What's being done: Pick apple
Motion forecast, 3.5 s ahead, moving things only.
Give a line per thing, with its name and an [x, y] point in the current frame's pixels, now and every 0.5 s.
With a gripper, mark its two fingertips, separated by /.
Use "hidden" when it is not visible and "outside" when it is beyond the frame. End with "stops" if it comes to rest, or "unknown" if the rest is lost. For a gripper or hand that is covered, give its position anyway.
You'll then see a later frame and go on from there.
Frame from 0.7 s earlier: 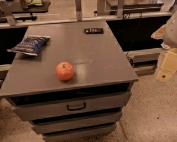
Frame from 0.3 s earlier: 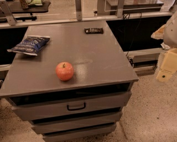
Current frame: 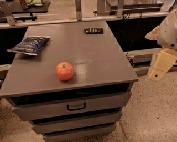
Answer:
red apple: [65, 72] [65, 72] [65, 72] [65, 72] [65, 72] [64, 72] [62, 73] [71, 63]
robot gripper: [145, 37]/[151, 81] [115, 40]/[119, 81] [96, 44]/[98, 83] [82, 49]/[83, 86] [73, 52]/[72, 88] [66, 57]/[65, 86] [59, 64]/[58, 81] [68, 54]/[66, 71]

